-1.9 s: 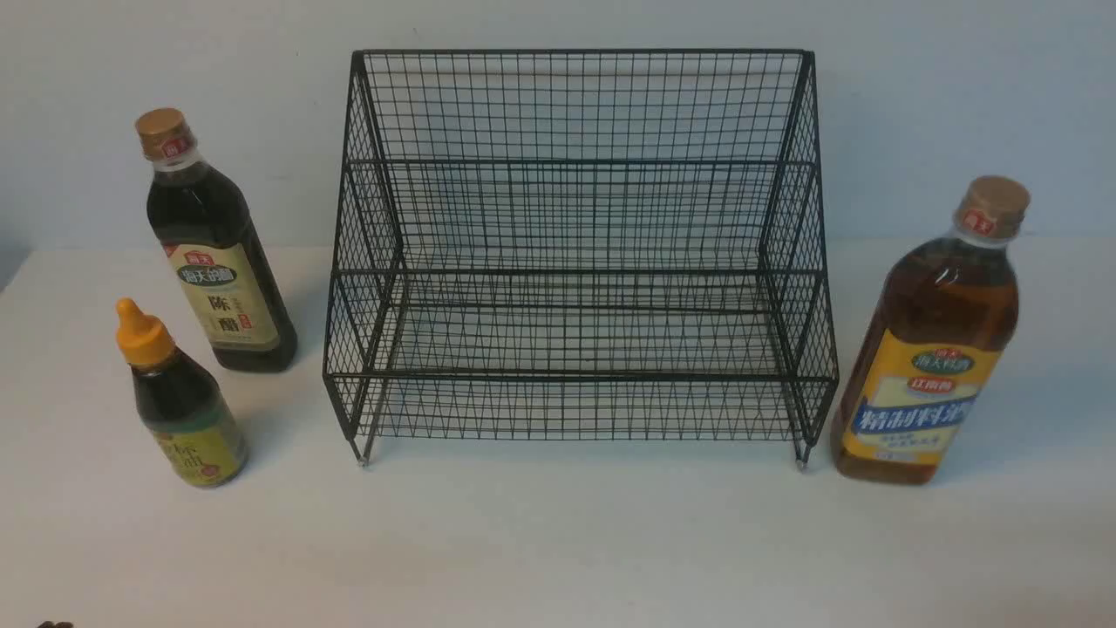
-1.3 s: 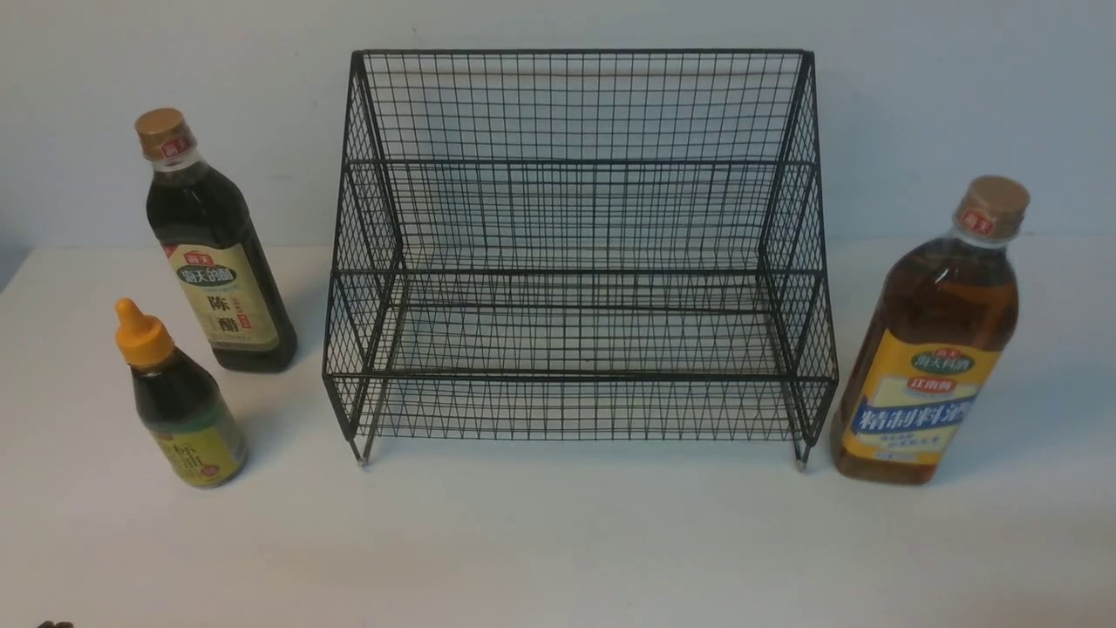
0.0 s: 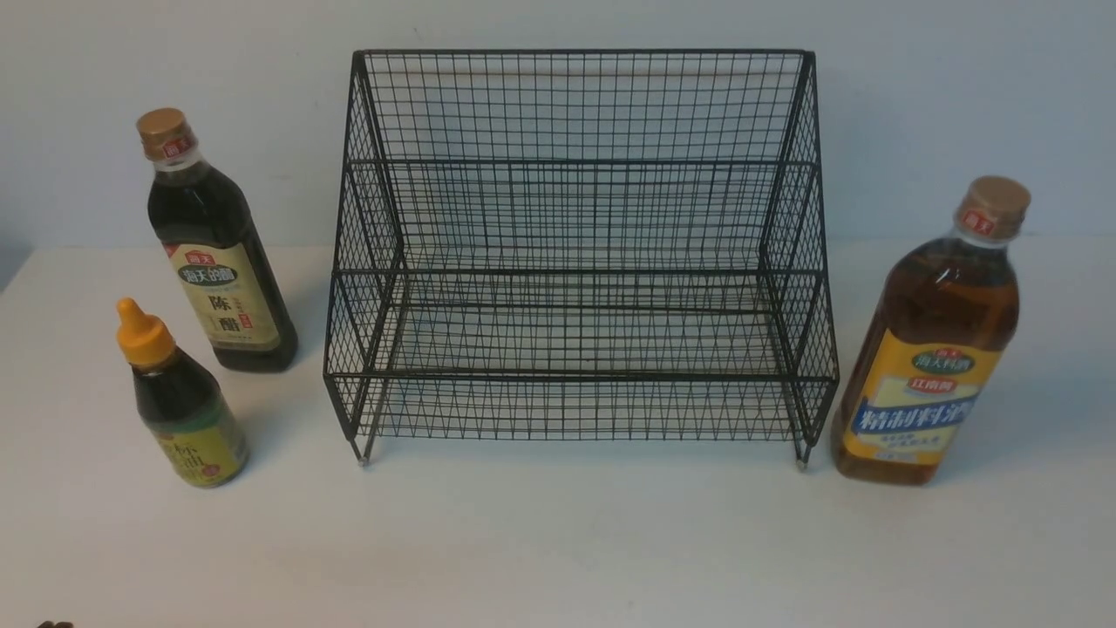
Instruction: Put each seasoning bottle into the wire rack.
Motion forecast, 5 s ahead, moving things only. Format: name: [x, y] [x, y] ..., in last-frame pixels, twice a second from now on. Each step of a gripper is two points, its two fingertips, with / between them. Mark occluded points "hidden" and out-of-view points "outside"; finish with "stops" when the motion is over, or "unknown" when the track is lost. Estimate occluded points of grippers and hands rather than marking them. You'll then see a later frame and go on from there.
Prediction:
amber cooking wine bottle: [933, 340] [933, 340] [933, 340] [942, 338] [1039, 182] [926, 82] [810, 67] [773, 94] [762, 160] [738, 218] [718, 218]
robot's right gripper: outside outside [919, 171]/[1017, 156] [932, 199]/[983, 191] outside outside outside outside [744, 3]/[790, 0] [715, 81]/[759, 77] outside

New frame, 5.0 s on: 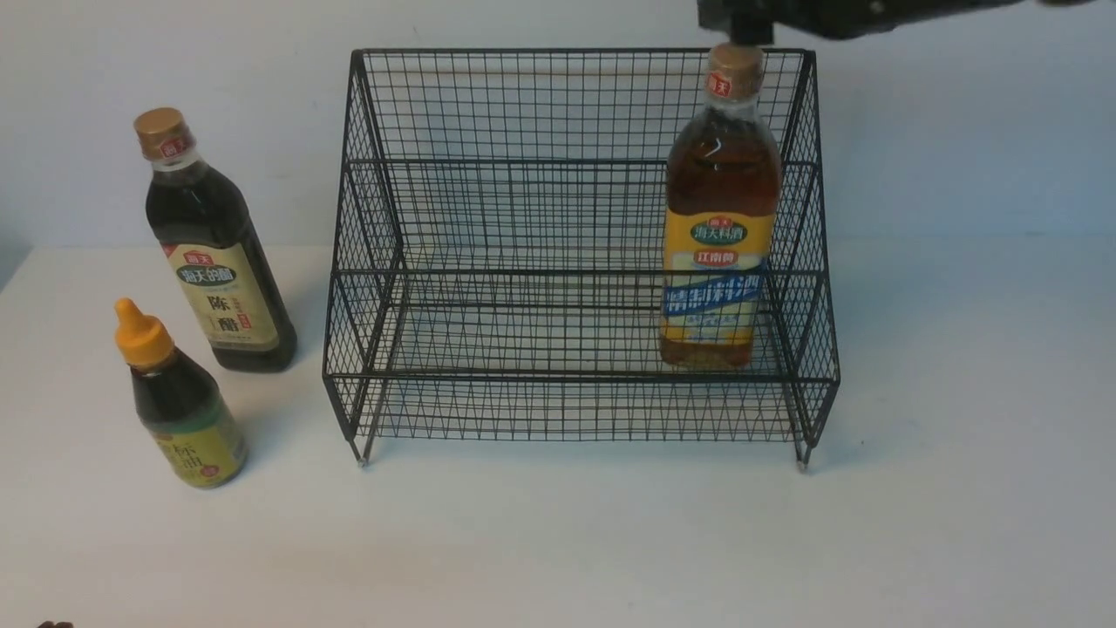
robot's left gripper: outside outside outside outside outside outside outside outside [56, 612]/[56, 612] outside [38, 297]/[53, 297]

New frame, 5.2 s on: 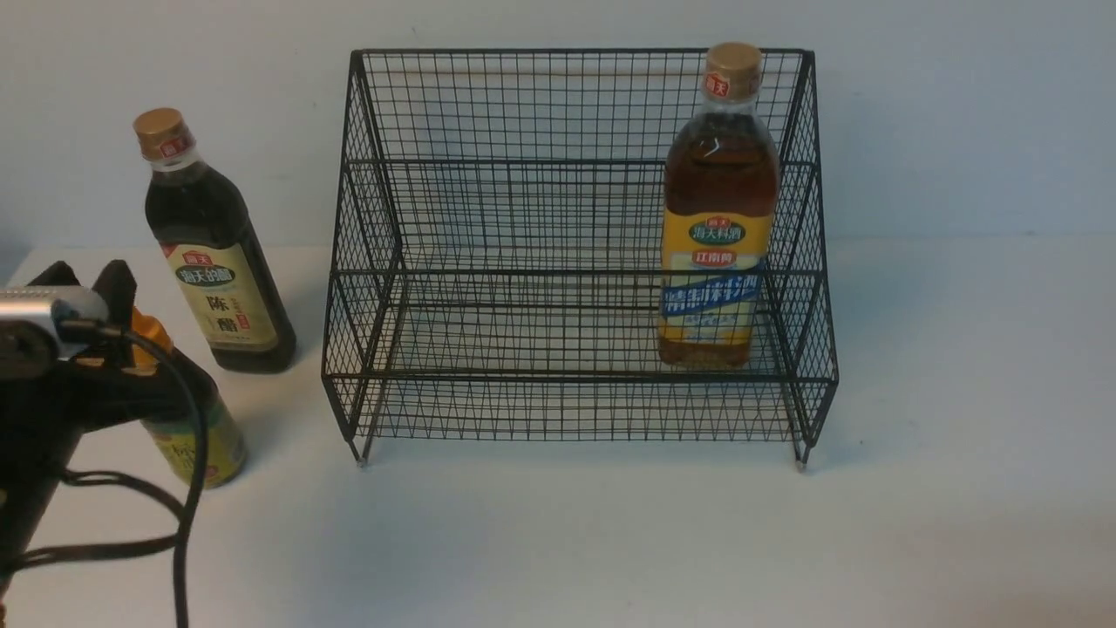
small squeeze bottle with orange cap: [181, 403] [181, 403] [180, 401] [188, 409] [203, 407] [228, 340] [310, 337] [393, 334] [417, 339] stops
robot's left gripper: [70, 276]/[114, 275] [23, 252]/[114, 245] [67, 296]/[149, 289] [130, 296]/[149, 293] [148, 321]/[168, 320] [200, 173]/[222, 174] [359, 108]/[378, 110] [391, 201]/[408, 203] [397, 237]/[415, 240] [353, 184]/[412, 192] [23, 64]/[100, 57]

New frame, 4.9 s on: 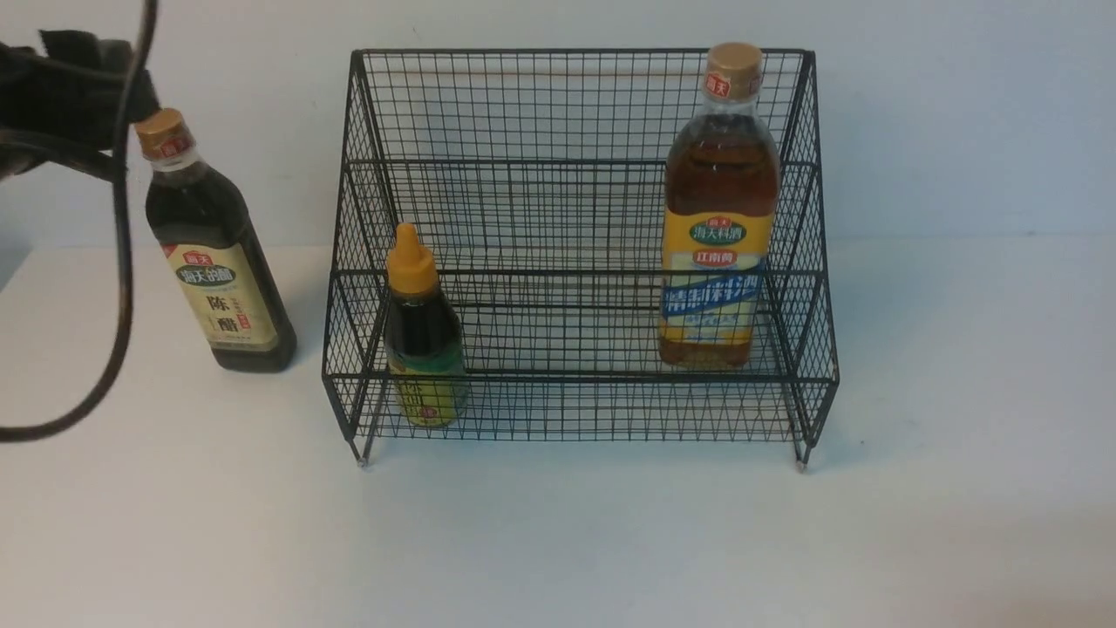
dark vinegar bottle: [214, 251] [214, 251] [213, 251] [212, 251] [210, 253] [148, 115] [294, 38] [367, 97] [393, 170] [401, 211] [415, 223]
robot's left gripper: [47, 62]/[124, 57] [43, 81]/[131, 66] [86, 106]/[178, 97] [123, 135]/[203, 131] [145, 125]/[193, 124] outside outside outside [362, 3]/[410, 10] [360, 84]/[406, 91] [365, 86]/[411, 87]

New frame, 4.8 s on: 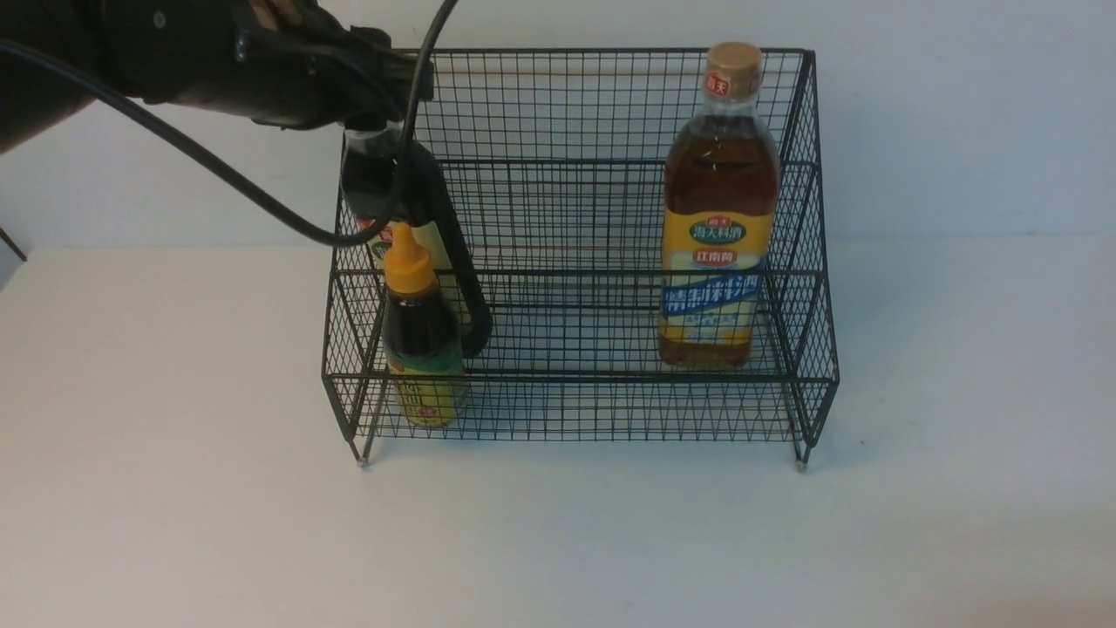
dark vinegar bottle: [410, 225] [423, 221] [453, 227] stops
robot's left gripper: [361, 89]/[407, 90] [372, 83]/[419, 82] [384, 33]/[432, 26] outside outside outside outside outside outside stops

